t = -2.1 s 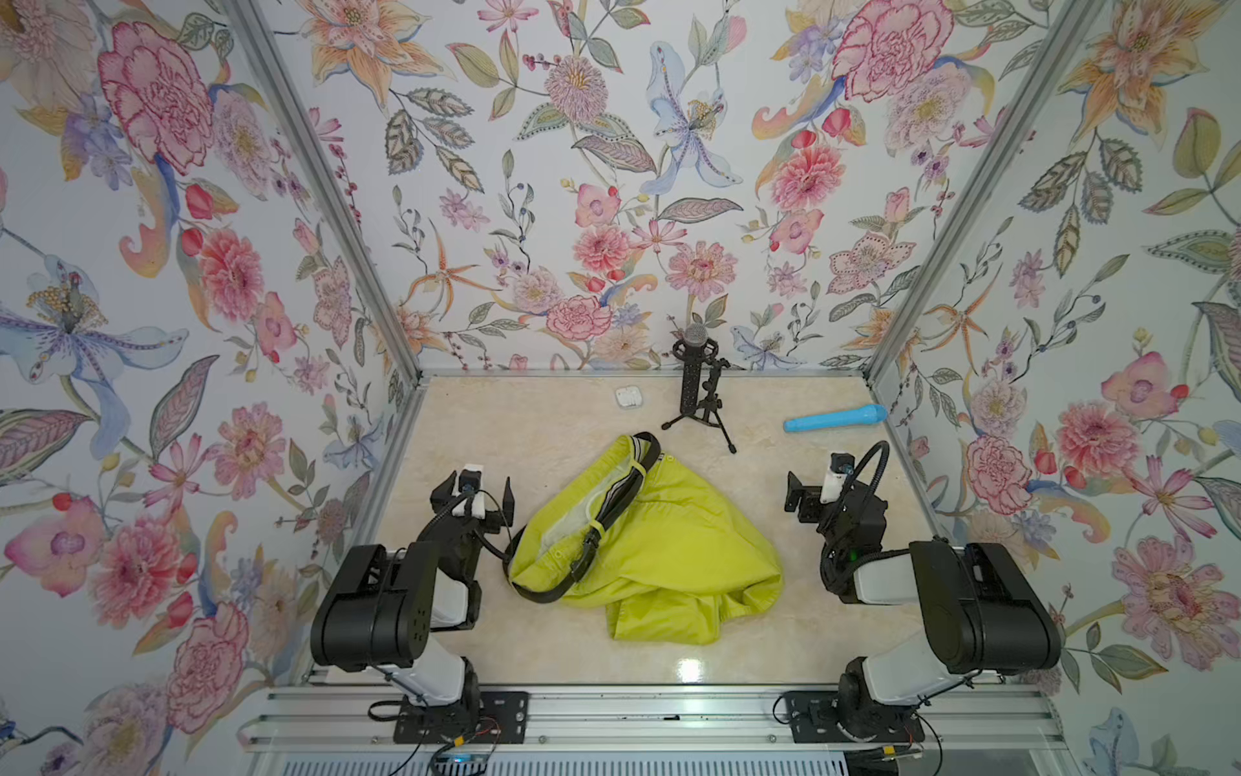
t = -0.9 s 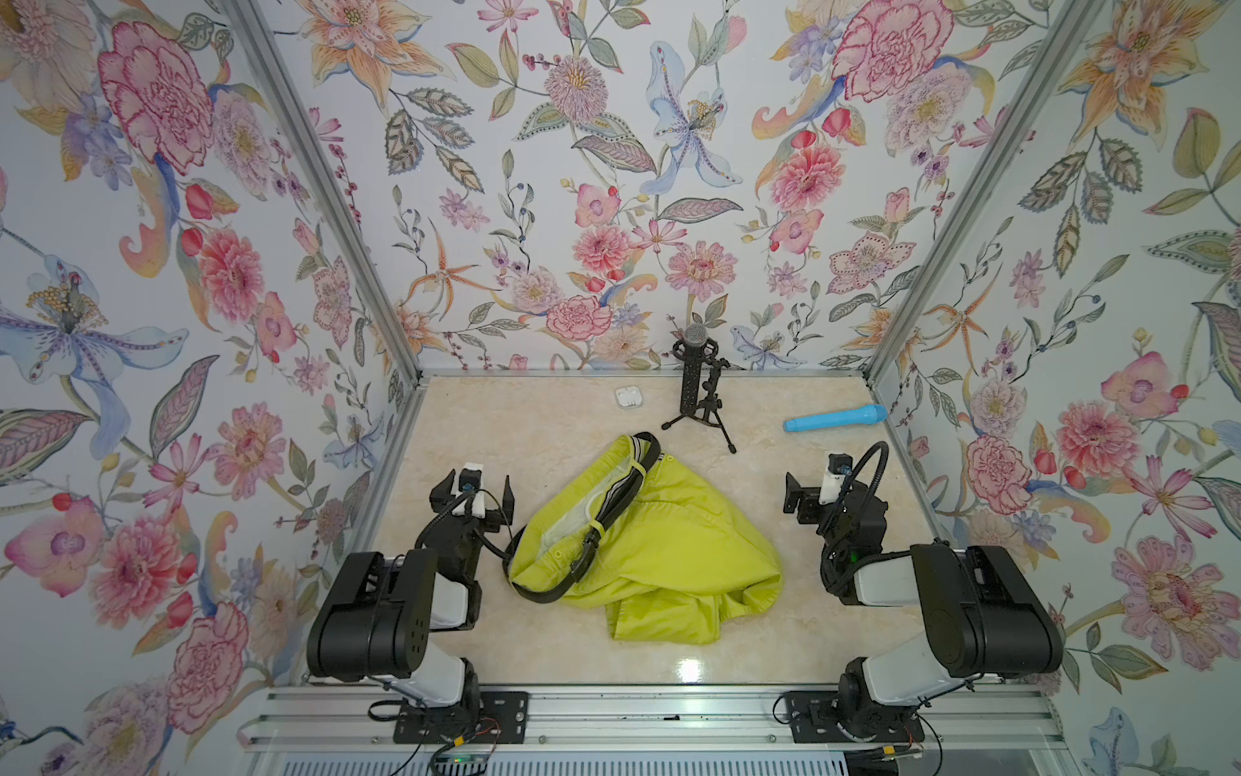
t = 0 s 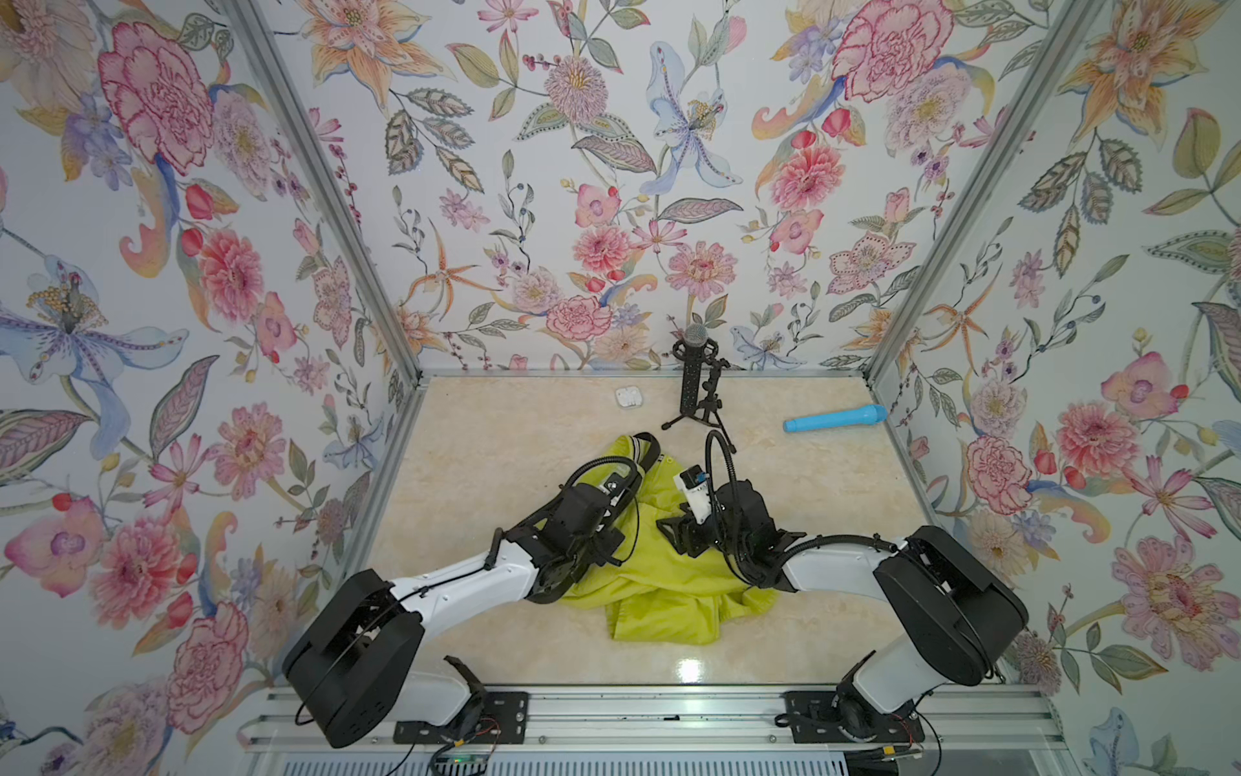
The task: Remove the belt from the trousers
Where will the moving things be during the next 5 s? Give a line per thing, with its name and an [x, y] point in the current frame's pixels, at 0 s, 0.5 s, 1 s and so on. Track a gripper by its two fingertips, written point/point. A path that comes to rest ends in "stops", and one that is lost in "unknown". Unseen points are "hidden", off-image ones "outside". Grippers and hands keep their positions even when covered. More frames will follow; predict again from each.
yellow-green trousers: [648, 545] [649, 545] [652, 545] [666, 542] [683, 536] [691, 531] [693, 530] [695, 532] [702, 533] stops
black belt: [587, 528] [589, 527] [591, 526] [609, 520] [631, 490] [648, 476] [648, 475] [649, 472] [653, 454] [655, 425] [655, 419]
robot's left gripper: [575, 499]/[611, 529] [554, 504]/[583, 529] [579, 507]/[601, 527] [591, 551]/[605, 562] [625, 515]/[630, 521] [652, 496]/[656, 501] [653, 499]/[656, 504] [649, 499]/[653, 505] [589, 404]/[620, 441] [593, 392]/[631, 424] [608, 392]/[643, 424]
robot's right gripper: [657, 524]/[679, 509] [666, 530]/[686, 516] [680, 527]/[700, 517] [701, 522]/[723, 517] [693, 519]/[719, 504] [681, 509]/[707, 475] [656, 489]/[669, 458] [651, 484]/[655, 469] [680, 450]/[693, 431] [674, 453]/[684, 435] [670, 444]/[680, 429]

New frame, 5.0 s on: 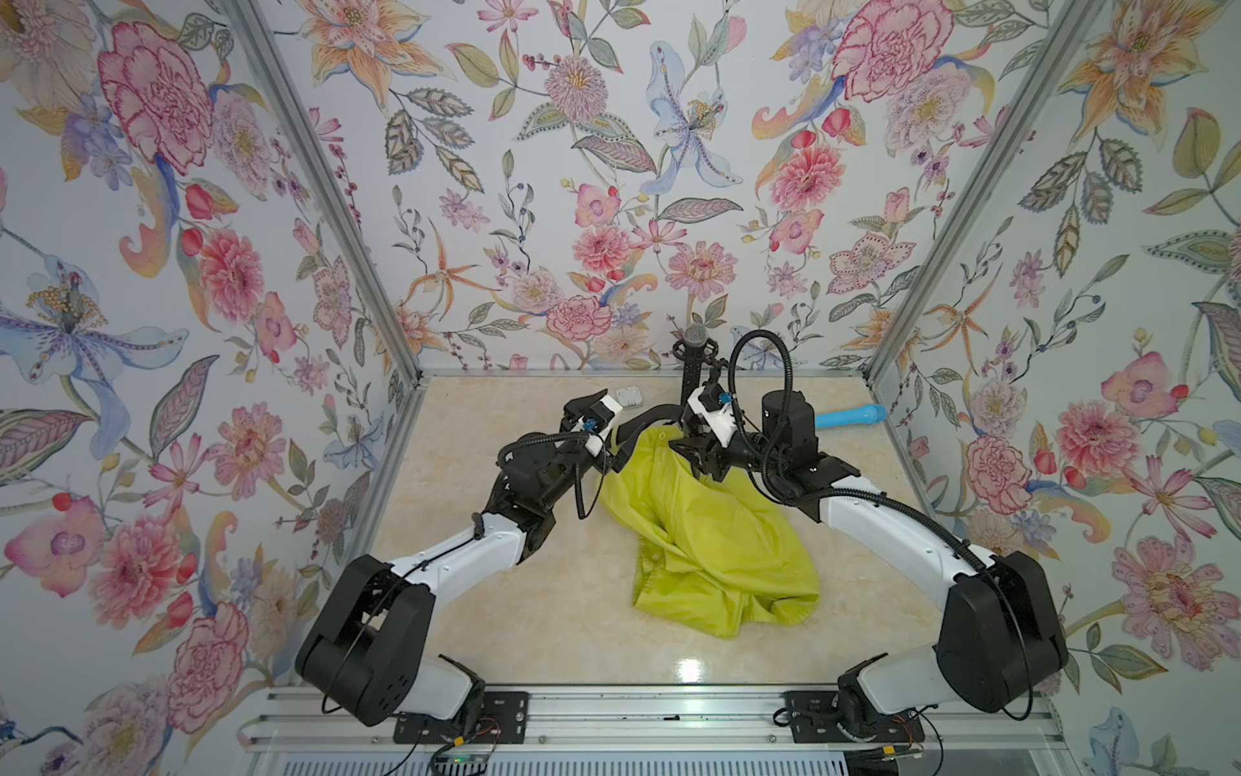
yellow-green trousers: [710, 532] [708, 530] [690, 525] [664, 520] [650, 518] [650, 522] stops
black belt: [655, 419] [654, 411] [640, 393] [624, 376] [617, 380] [615, 389] [624, 397] [634, 399] [631, 384] [628, 387] [626, 393]
robot's left gripper: [608, 393]/[644, 425] [622, 383]/[653, 415] [640, 389]/[642, 391] [623, 328]/[626, 331] [615, 350]/[618, 352] [619, 376]/[621, 378] [606, 381]/[634, 402] [624, 382]/[630, 387] [624, 359]/[626, 361] [628, 364]/[630, 366] [623, 380]/[628, 384]
robot's right gripper: [669, 443]/[680, 428] [660, 439]/[670, 424] [647, 435]/[658, 417] [652, 451]/[671, 435] [640, 436]/[672, 408] [641, 387]/[651, 380] [652, 402]/[660, 398] [664, 422]/[671, 418] [660, 432]/[690, 415] [642, 389]/[671, 369] [645, 386]/[650, 381]

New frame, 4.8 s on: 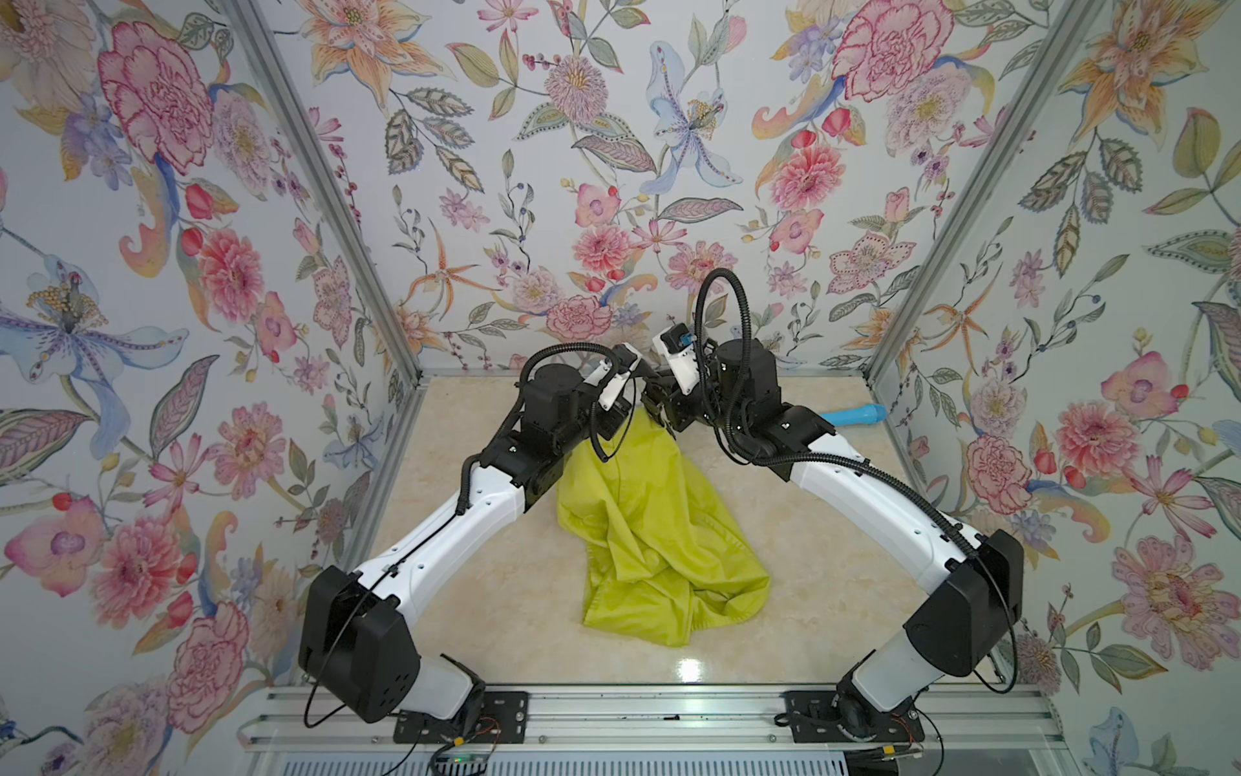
robot's right gripper: [649, 381]/[655, 376] [637, 392]/[643, 387] [634, 406]/[653, 391] [650, 395]/[666, 384] [652, 397]/[667, 388] [653, 398]/[668, 389] [656, 397]/[663, 393] [649, 403]/[654, 400] [639, 422]/[668, 402] [642, 408]/[648, 403] [655, 420]/[662, 416]

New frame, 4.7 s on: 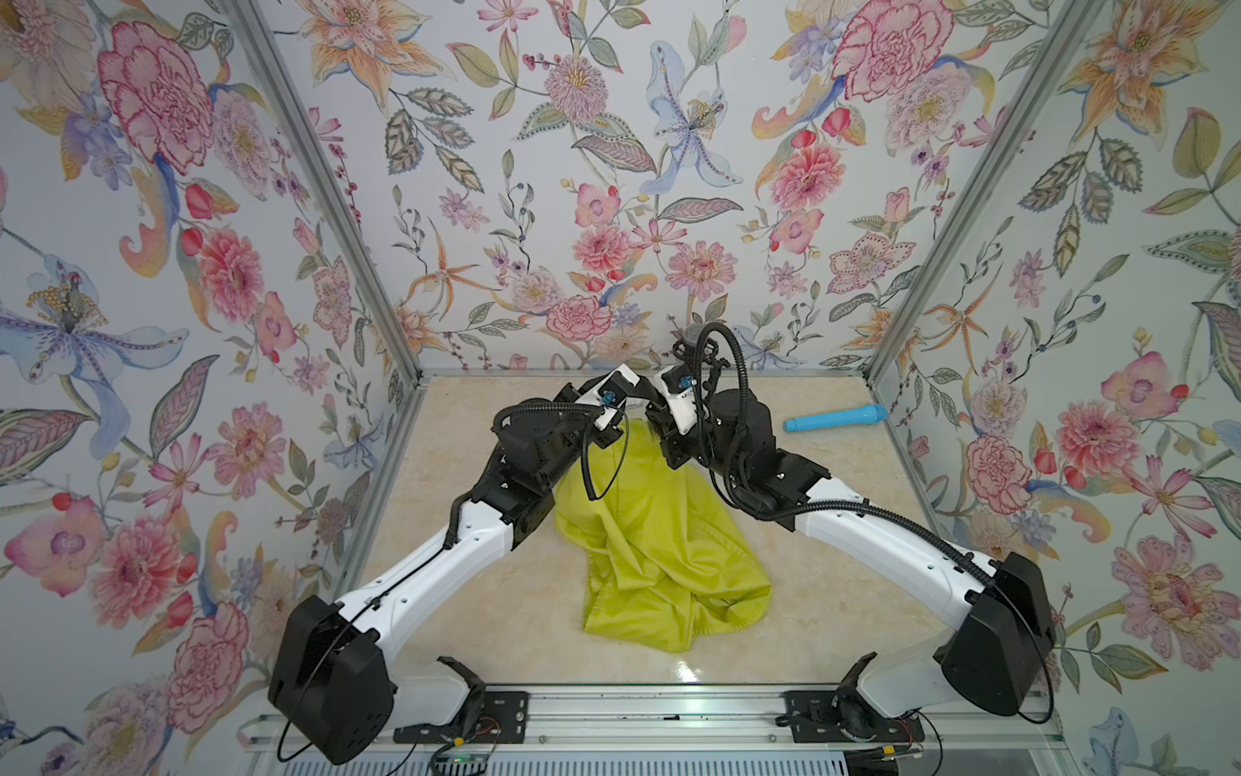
robot's left gripper: [617, 369]/[629, 380] [632, 358]/[657, 384] [653, 374]/[655, 376] [651, 372]/[653, 375] [650, 374]/[652, 377] [648, 377]/[650, 380] [648, 382]/[650, 384] [650, 383]/[652, 385] [646, 361]/[648, 363] [646, 362]/[649, 364] [629, 361]/[642, 374]
robot's right gripper: [648, 414]/[654, 409] [658, 420]/[665, 416] [655, 409]/[681, 395] [659, 400]/[671, 393] [660, 404]/[673, 397] [662, 405]/[666, 403] [655, 410]/[659, 408] [651, 409]/[654, 407] [658, 426]/[680, 412] [656, 406]/[674, 393] [656, 407]/[664, 403]

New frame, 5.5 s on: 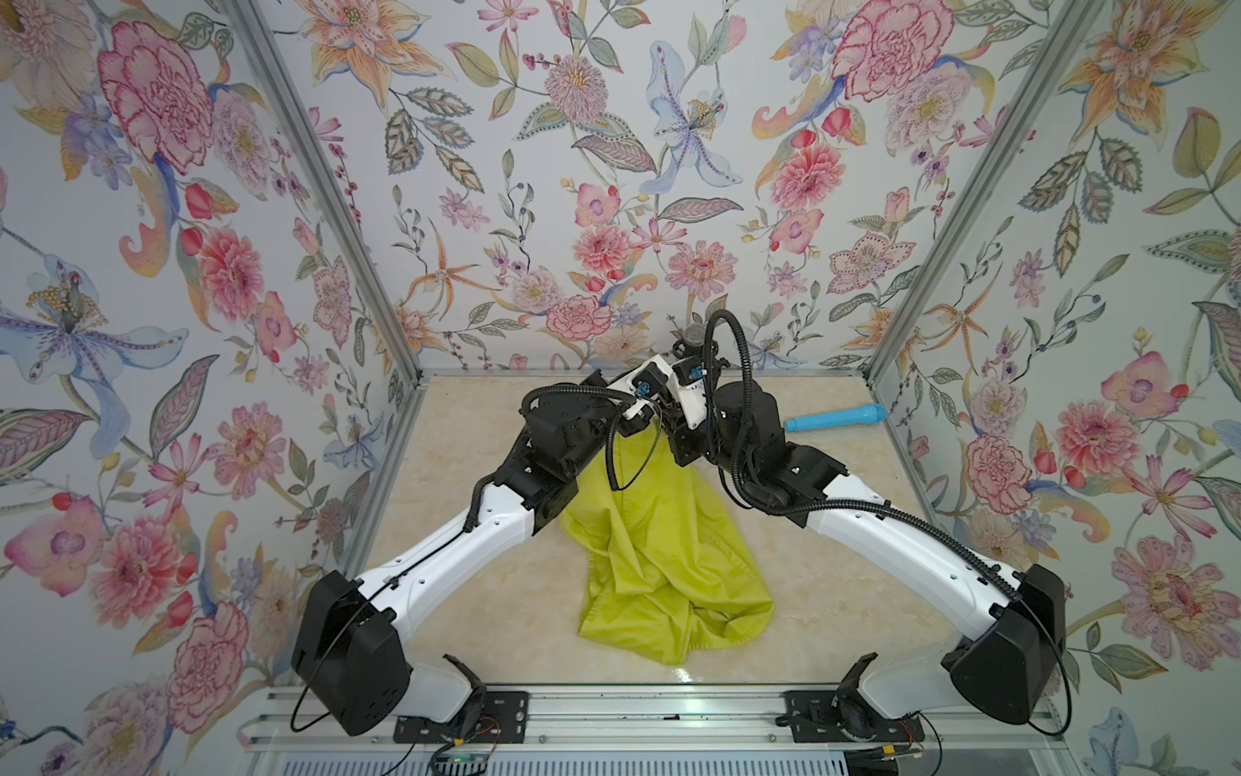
robot's right gripper: [658, 413]/[668, 408] [662, 389]/[677, 379] [664, 401]/[674, 395] [666, 400]/[676, 394] [664, 404]/[670, 401] [660, 407]/[664, 405] [655, 404]/[659, 401] [661, 416]/[681, 404] [657, 397]/[682, 380] [657, 388]/[673, 378] [656, 391]/[672, 381]

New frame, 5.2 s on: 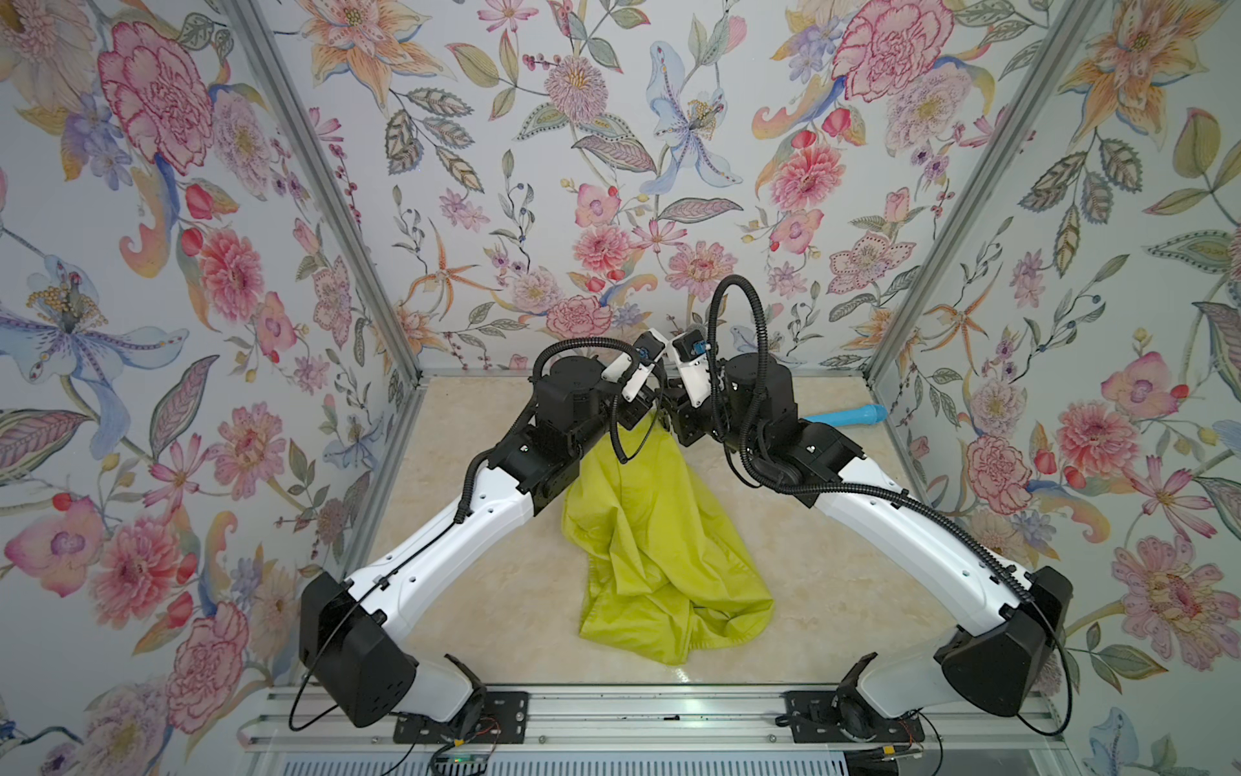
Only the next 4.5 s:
robot's right gripper: [657, 391]/[669, 383] [654, 393]/[672, 382] [658, 391]/[667, 386] [659, 392]/[668, 386] [659, 393]/[664, 390] [655, 397]/[659, 394] [648, 402]/[654, 398] stops

